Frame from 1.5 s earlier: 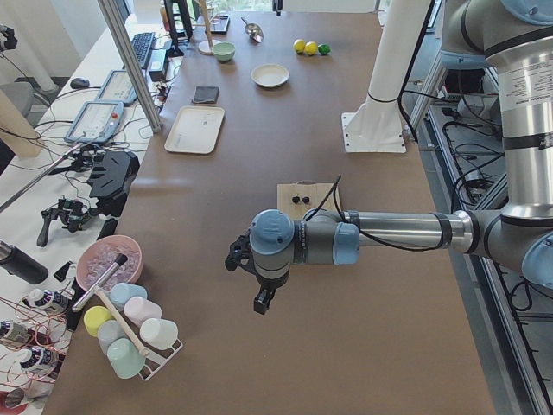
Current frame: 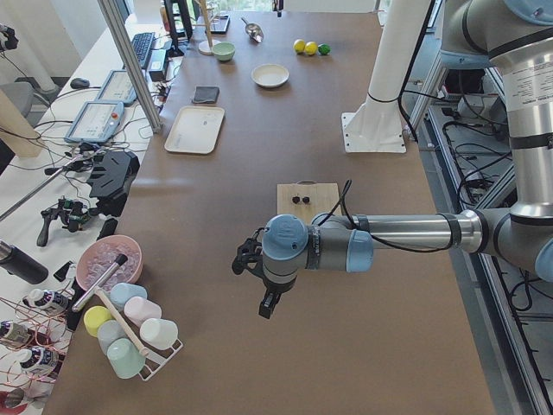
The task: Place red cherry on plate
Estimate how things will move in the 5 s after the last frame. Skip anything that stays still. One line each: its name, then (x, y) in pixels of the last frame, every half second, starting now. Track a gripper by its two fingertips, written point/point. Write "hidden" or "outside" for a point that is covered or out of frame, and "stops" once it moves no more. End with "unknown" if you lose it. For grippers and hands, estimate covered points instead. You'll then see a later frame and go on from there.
cream round plate: (270, 76) (270, 76) (270, 76) (270, 76) (270, 76) (270, 76) (271, 77) (271, 81) (276, 90) (286, 108) (297, 125)
robot's left gripper: (269, 310)/(283, 281) (263, 305)/(279, 276) (265, 306)/(278, 277) (262, 304)/(274, 274) (260, 300)/(269, 269) (259, 299)/(268, 268) (260, 301)/(269, 270) (261, 296)/(267, 265) (268, 254)/(269, 227) (277, 223)/(276, 201) (282, 201)/(280, 182)
robot's right gripper: (282, 17)/(279, 11) (283, 17)/(279, 11) (279, 25)/(276, 19) (269, 41)/(267, 35) (269, 58)/(267, 53) (272, 67)/(270, 62) (273, 69)/(272, 67) (272, 68)/(272, 68) (280, 86)/(280, 86) (293, 107)/(293, 106) (300, 114)/(300, 114)

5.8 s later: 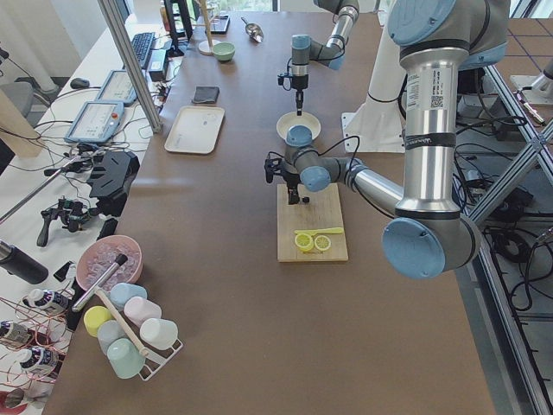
dark red cherry: (296, 200) (296, 200) (295, 196) (293, 165) (292, 137) (294, 124) (292, 129) (290, 133) hidden hidden hidden
dark red cherry: (306, 200) (306, 200) (305, 197) (302, 168) (300, 141) (302, 128) (300, 130) (297, 132) hidden hidden hidden
robot's left gripper: (294, 206)/(292, 190) (298, 207)/(296, 194) (298, 202)/(297, 198) (296, 176)/(296, 173) (295, 138)/(295, 136) (298, 127)/(298, 125) (296, 126)/(296, 124) (293, 133)/(290, 120) (273, 160)/(275, 144) (243, 216)/(254, 198) (236, 278)/(249, 252)
robot's right gripper: (301, 116)/(301, 116) (300, 117)/(300, 115) (296, 116)/(297, 111) (282, 99)/(285, 94) (272, 78)/(274, 73) (273, 69)/(274, 63) (274, 65)/(274, 58) (274, 60)/(274, 54) (274, 47)/(273, 41) (276, 33)/(274, 27) (278, 22)/(275, 15)

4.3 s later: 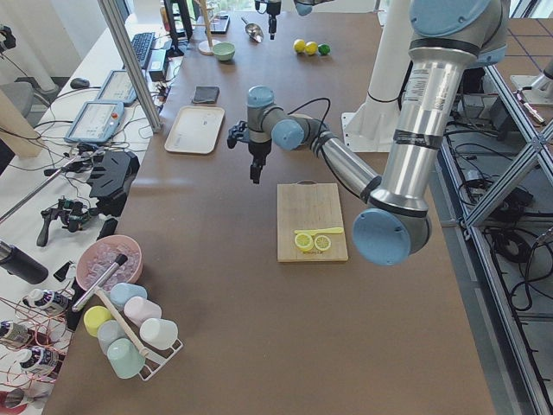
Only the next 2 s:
robot's left gripper: (252, 194)/(260, 177) (234, 262)/(247, 238) (248, 297)/(260, 268) stops
robot's right gripper: (275, 37)/(274, 31) (277, 25)/(274, 18) (280, 18)/(277, 12) stops

